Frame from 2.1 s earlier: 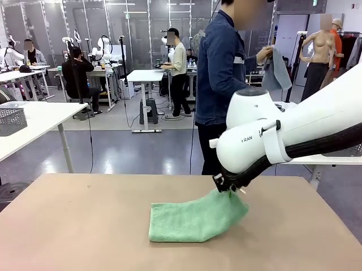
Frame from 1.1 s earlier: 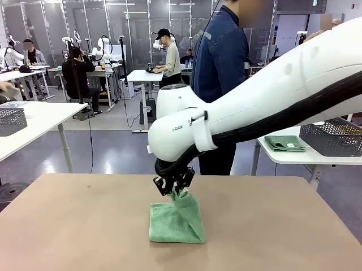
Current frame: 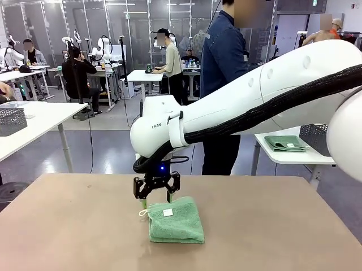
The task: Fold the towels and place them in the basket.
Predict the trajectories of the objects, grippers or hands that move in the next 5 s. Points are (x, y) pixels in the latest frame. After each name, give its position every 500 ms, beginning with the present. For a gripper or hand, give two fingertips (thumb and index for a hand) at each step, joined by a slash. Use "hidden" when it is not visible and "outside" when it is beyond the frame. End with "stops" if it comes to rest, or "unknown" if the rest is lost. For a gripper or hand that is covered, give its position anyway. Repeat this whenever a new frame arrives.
blue-gray towel: hidden hidden hidden (277, 125) (277, 125) (277, 125) hidden (277, 125) hidden hidden (267, 107)
hand on the left: outside outside outside outside outside (292, 115)/(292, 119) (295, 116)/(297, 120) (294, 125)/(295, 129) (271, 106)/(273, 110) outside outside
robot's right gripper: (169, 201)/(144, 206) (170, 201)/(144, 205) (170, 201)/(144, 205) (170, 201)/(144, 205) (170, 201)/(144, 205) (183, 190)/(157, 188) (207, 194)/(187, 186) (205, 212)/(188, 202) (199, 220)/(183, 209) (186, 217)/(183, 215) (187, 220)/(182, 217)

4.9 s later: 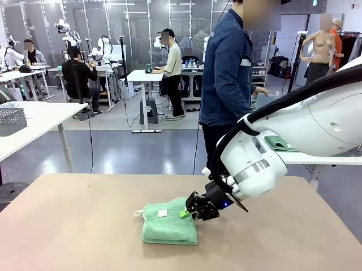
green towel: (169, 223) (169, 223) (169, 223) (178, 219) (216, 217) (267, 219) (293, 223) (296, 222) stops
blue-gray towel: (267, 106) (265, 110) hidden (269, 121) (269, 121) (269, 121) (269, 120) (269, 119) (280, 121) (283, 132) (284, 138)
hand on the left: outside outside outside outside (270, 115)/(270, 120) (281, 119)/(279, 126) (278, 119)/(276, 127) (276, 118)/(273, 124) (292, 115)/(286, 121) (297, 131)/(294, 137) (274, 145)/(272, 153)
hand on the right: (265, 94)/(269, 95) (271, 101)/(277, 100) (265, 105)/(268, 104) outside (269, 111)/(275, 111) outside outside outside outside outside outside
robot's right gripper: (188, 220)/(181, 216) (184, 220)/(183, 219) (184, 220)/(183, 219) (191, 211)/(190, 210) (228, 209)/(227, 209) (280, 212)/(278, 211) (308, 218)/(306, 218) (324, 216)/(303, 210) (324, 207)/(305, 203) stops

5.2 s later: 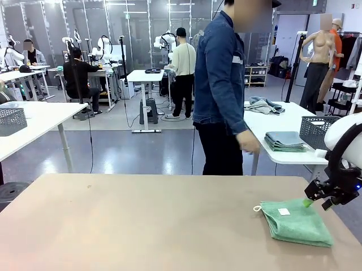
light blue towel: (268, 105) (268, 105) (268, 105) (285, 84) (236, 92) (179, 116) (165, 129) (171, 136) (171, 147) (163, 164) (159, 183)
hand on the left: (258, 148)/(255, 158) (242, 144)/(236, 149) (240, 144)/(234, 149) (225, 133)/(222, 139) (200, 113)/(201, 126) (176, 108)/(174, 119) (167, 114)/(162, 121) (167, 118)/(163, 124) (151, 117)/(150, 123) (123, 113)/(124, 119) (111, 125)/(112, 131)
hand on the right: outside (247, 106)/(248, 102) (258, 99)/(261, 99) (274, 72)/(281, 68) (235, 79)/(237, 79) (187, 95)/(186, 103) (176, 109)/(173, 117) (187, 117)/(184, 127) (198, 115)/(196, 124) (206, 109)/(202, 115) (211, 121)/(207, 124)
robot's right gripper: (323, 208)/(306, 204) (323, 206)/(306, 203) (347, 162)/(329, 158) outside outside outside outside stops

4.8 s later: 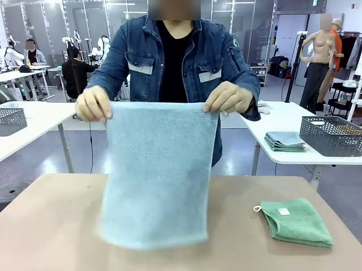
light blue towel: (158, 174) (161, 196) (163, 217) (164, 225) stops
light gray towel: (256, 107) (256, 107) (256, 107) (256, 107) (256, 107) (256, 107) (256, 107) (256, 107) (254, 108) (248, 111) (244, 113)
hand on the left: (106, 111)/(109, 117) (119, 145)/(117, 151) (132, 180)/(126, 186) (139, 186)/(132, 191) (141, 173)/(137, 178) (139, 171)/(135, 176) (161, 172)/(156, 177) (199, 153)/(194, 159) (235, 134)/(230, 139) (236, 135)/(232, 140) (247, 126)/(244, 131)
hand on the right: (210, 106)/(205, 110) (211, 143)/(210, 144) (211, 179)/(215, 178) (216, 183)/(224, 183) (225, 167)/(235, 169) (219, 141)/(227, 143) (222, 127)/(229, 128) (237, 113)/(242, 113) (250, 106)/(255, 103) (251, 103)/(257, 100) (252, 101)/(258, 98)
robot's left gripper: outside outside outside outside outside outside (28, 193)/(47, 157) (29, 196)/(47, 160) (56, 216)/(74, 184) (88, 244)/(99, 216) (100, 256)/(107, 230)
robot's right gripper: outside outside outside outside outside outside (297, 157)/(302, 182) (296, 161)/(301, 187) (267, 195)/(274, 221) (237, 232)/(244, 257) (223, 244)/(225, 266)

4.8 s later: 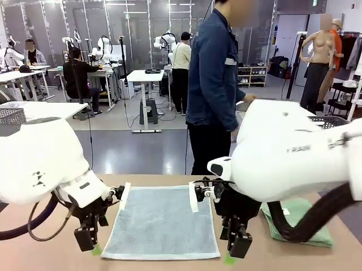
light gray towel: (244, 113) hidden hidden hidden (295, 103) (287, 111) (276, 122) (273, 121) (273, 121) (274, 120) hidden
hand on the left: (238, 135)/(234, 141) (261, 111)/(258, 117) (278, 99)/(276, 105) (291, 95)/(288, 101) (304, 91)/(301, 98) (292, 106)/(292, 111) (268, 127)/(271, 129) (261, 121)/(259, 126) (279, 113)/(276, 118) (292, 113)/(289, 119) outside
hand on the right: (252, 101)/(258, 98) outside outside outside (279, 80)/(283, 78) outside outside outside outside outside outside
robot's left gripper: (98, 253)/(106, 226) (100, 256)/(107, 230) (101, 257)/(109, 231) (101, 257)/(109, 231) (103, 270)/(111, 244) outside/(112, 244) (104, 270)/(111, 242) (106, 266)/(110, 250) (108, 261)/(110, 253) (108, 257)/(109, 256) (109, 251)/(110, 251)
robot's right gripper: (224, 243)/(228, 266) (221, 239)/(224, 266) (217, 235)/(219, 263) (217, 234)/(219, 262) (215, 244)/outside (213, 250)/outside (214, 248)/outside (215, 243)/(218, 270) (213, 247)/(215, 265) (213, 252)/(213, 257) (213, 249)/(213, 249)

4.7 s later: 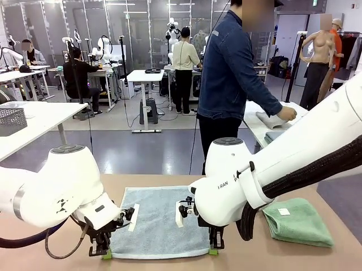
light blue towel: (164, 224) (166, 223) (168, 222) (173, 220) (173, 221) (173, 219) (174, 218) (173, 215) stops
robot's left gripper: (108, 256)/(109, 256) (112, 242)/(113, 241) (119, 218)/(119, 217) (114, 216)/(114, 215) (131, 194)/(131, 194) (134, 186)/(134, 185) (136, 186)/(136, 185) (139, 182)/(139, 182) (142, 183)/(142, 182) (141, 188)/(144, 179) (138, 185)/(142, 171)
robot's right gripper: (213, 253)/(213, 254) (212, 246)/(212, 247) (210, 235)/(210, 236) (217, 215)/(217, 216) (212, 209)/(212, 210) (221, 205)/(221, 206) (221, 206)/(221, 207) (220, 201)/(220, 201) (222, 203)/(221, 204) (223, 196)/(223, 208) (226, 189)/(223, 203)

